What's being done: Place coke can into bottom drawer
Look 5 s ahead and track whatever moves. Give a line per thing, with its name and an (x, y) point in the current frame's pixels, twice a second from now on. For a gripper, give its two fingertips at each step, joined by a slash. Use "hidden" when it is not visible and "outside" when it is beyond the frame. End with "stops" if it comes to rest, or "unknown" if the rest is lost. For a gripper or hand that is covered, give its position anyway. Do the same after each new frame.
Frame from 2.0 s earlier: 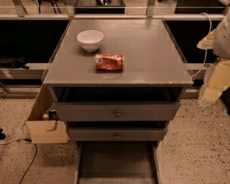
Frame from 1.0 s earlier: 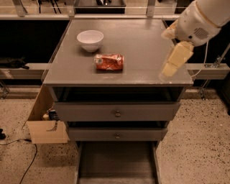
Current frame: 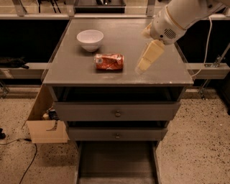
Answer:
robot gripper: (139, 72)/(142, 34) (130, 66)/(136, 33) (120, 62)/(126, 32) (111, 62)/(117, 33) (105, 69)/(111, 40) (106, 74)/(111, 45) (105, 72)/(110, 43) (108, 77)/(112, 49) (107, 76)/(111, 52) (107, 74)/(110, 55) (107, 72)/(110, 58)

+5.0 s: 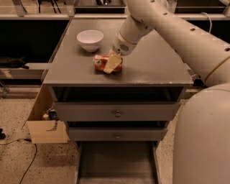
red coke can: (108, 63) (108, 63) (123, 66) (146, 70) (159, 83) (169, 100) (179, 117) (169, 126) (152, 150) (147, 163) (143, 166)
robot gripper: (107, 72)/(110, 58) (108, 72)/(110, 58) (122, 75)/(124, 60) (143, 80)/(146, 62) (156, 94)/(159, 73) (166, 112)/(169, 89) (175, 131)/(178, 104) (164, 139)/(168, 115) (148, 161)/(152, 142) (143, 173)/(147, 154) (138, 176)/(143, 157)

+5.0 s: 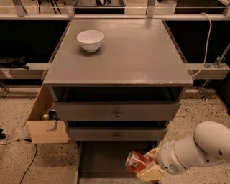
red coke can: (143, 166) (138, 160) (136, 154) (135, 155) (133, 153) (127, 159) (124, 166) (124, 167) (119, 169) (115, 171) (114, 172)
robot gripper: (138, 176)/(143, 157) (133, 168)/(139, 152) (131, 162)/(136, 148) (129, 162)/(135, 149) (128, 160)/(134, 148) (123, 165)/(129, 154) (120, 171)/(126, 161) (119, 172)/(125, 163) (115, 174)/(121, 165) (110, 175)/(116, 167) (109, 176)/(115, 167)

